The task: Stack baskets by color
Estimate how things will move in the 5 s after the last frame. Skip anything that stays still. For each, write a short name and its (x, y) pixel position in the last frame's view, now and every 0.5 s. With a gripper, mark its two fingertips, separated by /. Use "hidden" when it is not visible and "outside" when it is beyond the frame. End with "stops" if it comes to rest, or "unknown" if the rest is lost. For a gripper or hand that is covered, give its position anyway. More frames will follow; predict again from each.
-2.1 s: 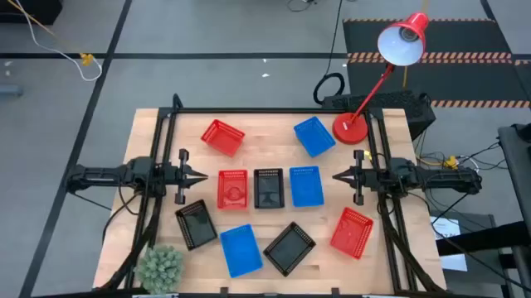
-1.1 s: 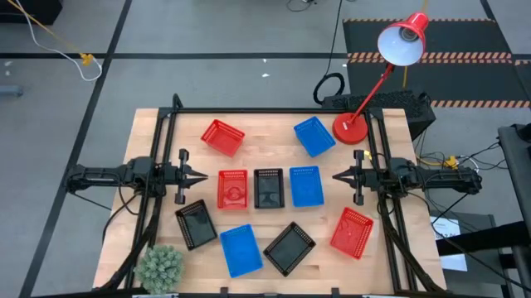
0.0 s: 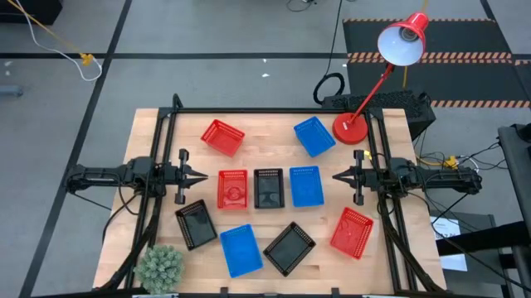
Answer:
robot's left gripper: (208, 177)/(208, 179) (208, 177)/(208, 179) (208, 177)/(208, 179) (208, 177)/(208, 179) (208, 177)/(208, 179) (208, 177)/(207, 179) (208, 177)/(208, 179) (207, 176)/(207, 178) (196, 164)/(196, 166) (197, 150)/(196, 153) (224, 155)/(224, 157)
robot's right gripper: (332, 178)/(332, 178) (332, 178)/(332, 178) (332, 178)/(332, 178) (332, 177)/(332, 177) (335, 175)/(335, 175) (335, 168)/(335, 168) (337, 157)/(337, 157) (334, 155)/(334, 155) (334, 155)/(334, 155) (333, 155)/(333, 155) (326, 158)/(326, 158)

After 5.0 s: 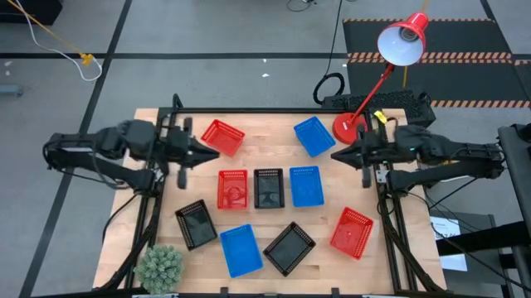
blue plastic basket: (314, 137) (314, 137) (314, 137) (314, 137) (314, 137) (316, 137) (318, 139) (314, 151) (307, 170) (298, 194) (299, 202)
robot's left gripper: (222, 154)/(222, 157) (242, 170)/(242, 172) (242, 174)/(242, 177) (241, 177)/(241, 179) (241, 177)/(241, 179) (241, 177)/(241, 179) (241, 177)/(241, 179) (241, 177)/(241, 179) (240, 179)/(240, 181) (240, 190)/(240, 192) (240, 190)/(240, 193)
robot's right gripper: (327, 157)/(327, 157) (318, 154)/(318, 154) (320, 150)/(320, 150) (319, 157)/(318, 151) (320, 152)/(319, 147) (319, 148)/(319, 147) (320, 149)/(320, 149) (316, 160)/(316, 160) (314, 185)/(314, 184) (304, 211)/(304, 211) (305, 216)/(305, 216)

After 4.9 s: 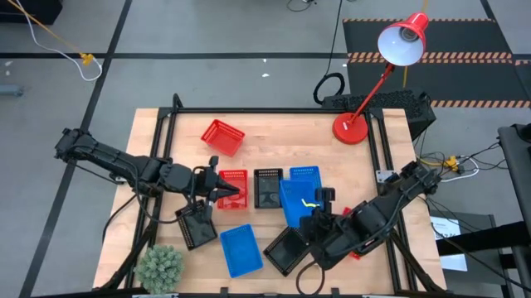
blue plastic basket: (298, 204) (303, 195) (308, 186) (311, 180) (311, 180) (310, 180) (309, 181) stops
robot's right gripper: (306, 217)/(306, 217) (307, 204)/(307, 204) (314, 196)/(314, 196) (310, 196)/(310, 196) (309, 198)/(309, 198) (308, 196)/(308, 196) (307, 196)/(307, 196) (308, 197)/(308, 197) (306, 200)/(306, 196) (303, 204)/(304, 198) (301, 209)/(303, 200)

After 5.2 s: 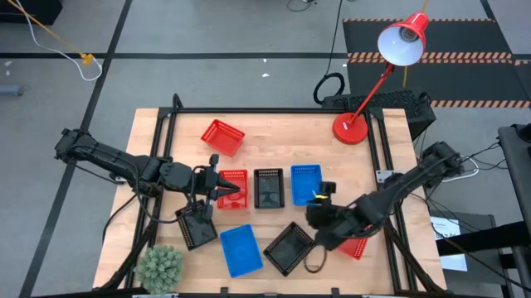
robot's left gripper: (240, 189)/(240, 191) (240, 194)/(240, 197) (233, 209)/(232, 211) (228, 229)/(228, 232) (216, 237)/(216, 243) (212, 233)/(213, 240) (204, 234)/(207, 244) (206, 235)/(209, 247) (206, 238)/(208, 245) (204, 243)/(204, 244) (200, 245)/(200, 246)
robot's right gripper: (304, 212)/(306, 202) (317, 223)/(317, 213) (323, 223)/(323, 212) stops

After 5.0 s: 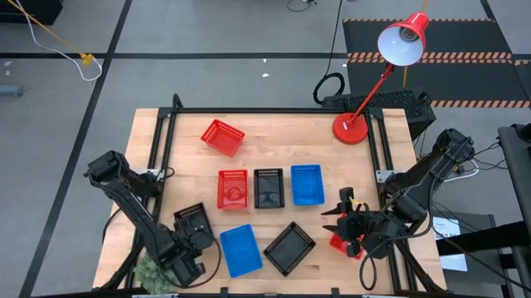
black plastic basket: (194, 228) (203, 216) (212, 204) (232, 189) (260, 177) (270, 176) (271, 178) (268, 182) stops
robot's left gripper: (200, 245)/(200, 246) (195, 238)/(195, 238) (205, 226)/(205, 226) (228, 203)/(228, 203) (256, 193)/(256, 194) (267, 192)/(267, 193) (270, 199)/(271, 199) (268, 201)/(268, 201) stops

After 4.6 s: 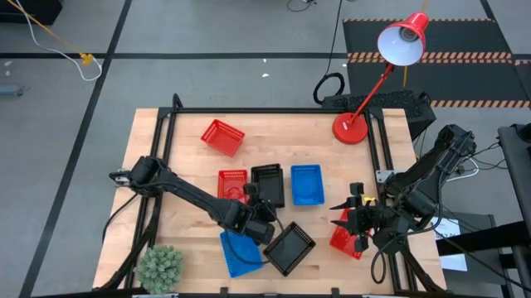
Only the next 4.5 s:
robot's left gripper: (266, 201)/(267, 202) (267, 199)/(268, 205) (274, 198)/(275, 205) (271, 190)/(273, 197) (262, 179)/(265, 185) (259, 182)/(262, 189) (259, 187)/(261, 194) (264, 190)/(265, 197) (272, 199)/(273, 206) (275, 201)/(276, 209)
robot's right gripper: (330, 220)/(330, 209) (330, 220)/(330, 209) (330, 221)/(330, 210) (329, 222)/(329, 211) (329, 222)/(329, 211) (333, 239)/(332, 228) (345, 269)/(343, 258) (351, 270)/(350, 259) (349, 260)/(349, 250) (350, 255)/(351, 252)

